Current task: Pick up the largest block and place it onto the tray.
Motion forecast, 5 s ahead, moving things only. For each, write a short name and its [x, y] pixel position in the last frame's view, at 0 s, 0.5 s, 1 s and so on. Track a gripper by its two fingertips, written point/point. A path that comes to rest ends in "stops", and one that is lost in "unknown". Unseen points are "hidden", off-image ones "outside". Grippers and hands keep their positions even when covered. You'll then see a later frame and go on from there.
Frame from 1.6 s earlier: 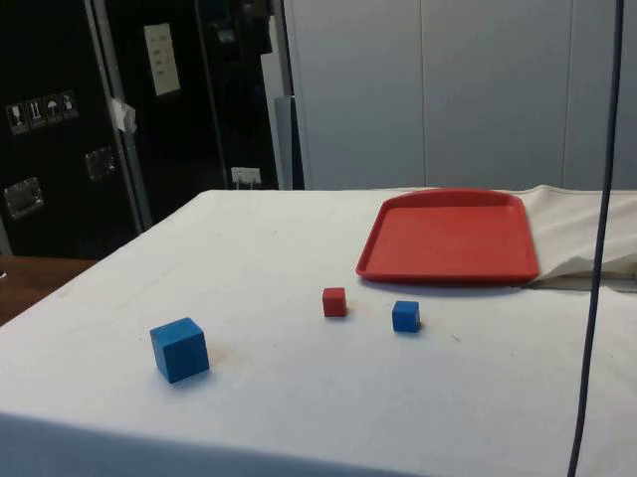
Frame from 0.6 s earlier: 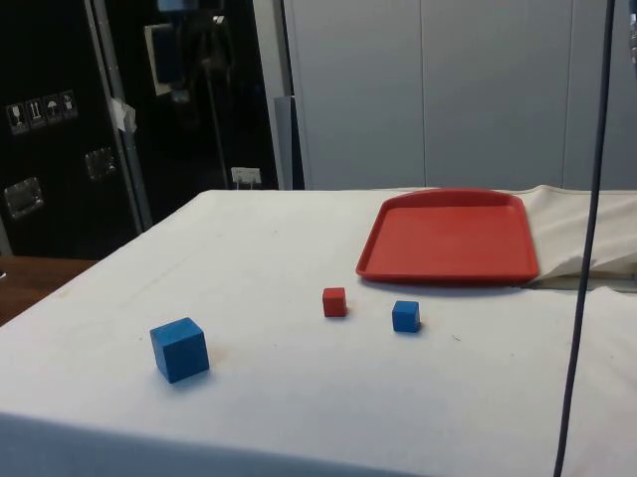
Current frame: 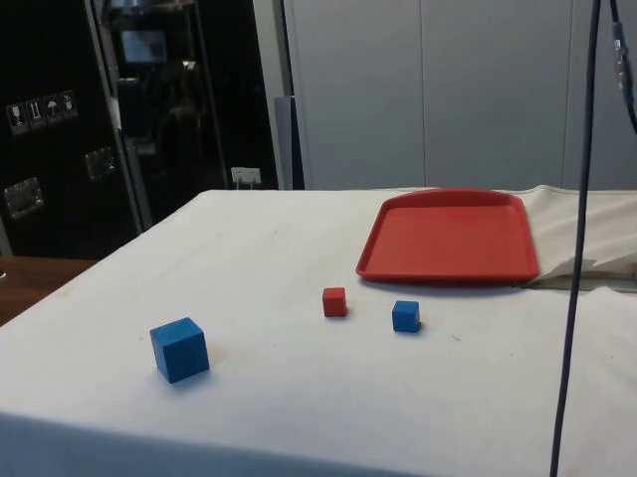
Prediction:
large blue cube: [179, 350] [179, 350] [179, 350] [179, 350] [179, 350] [179, 350] [177, 341] [174, 325] [173, 285] [192, 261] [215, 242]
black robot gripper: [154, 178]/[190, 154] [146, 224]/[179, 195] [137, 269]/[168, 236] [146, 307]/[169, 270] [158, 341]/[172, 302] [173, 358]/[181, 319] [178, 352]/[182, 318] [176, 335]/[180, 311] [176, 294]/[180, 274] [195, 267]/[197, 250] [218, 246]/[217, 231]

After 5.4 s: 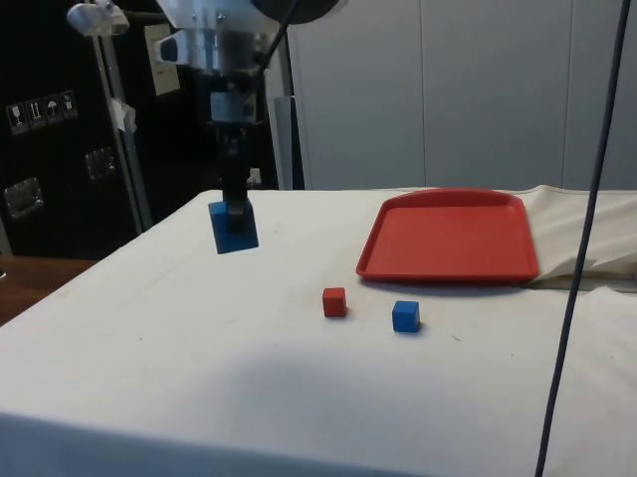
large blue cube: [233, 227] [267, 221] [301, 216] [330, 212] [360, 209] [389, 205] [415, 204] [438, 205] [442, 218] [444, 225] [444, 225]
black robot gripper: [236, 229]/[234, 216] [271, 224]/[267, 211] [306, 219]/[300, 206] [336, 215]/[328, 203] [367, 211]/[356, 200] [397, 207]/[384, 198] [423, 206]/[411, 197] [447, 207]/[432, 198] [450, 219]/[436, 210] [452, 214]/[435, 202] [441, 208]/[425, 196]

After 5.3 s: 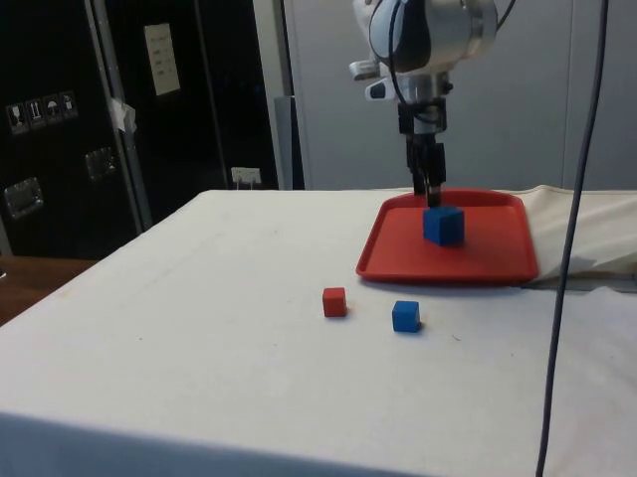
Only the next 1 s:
black robot gripper: [434, 205]/[419, 193] [396, 185]/[384, 174] [360, 167]/[351, 158]

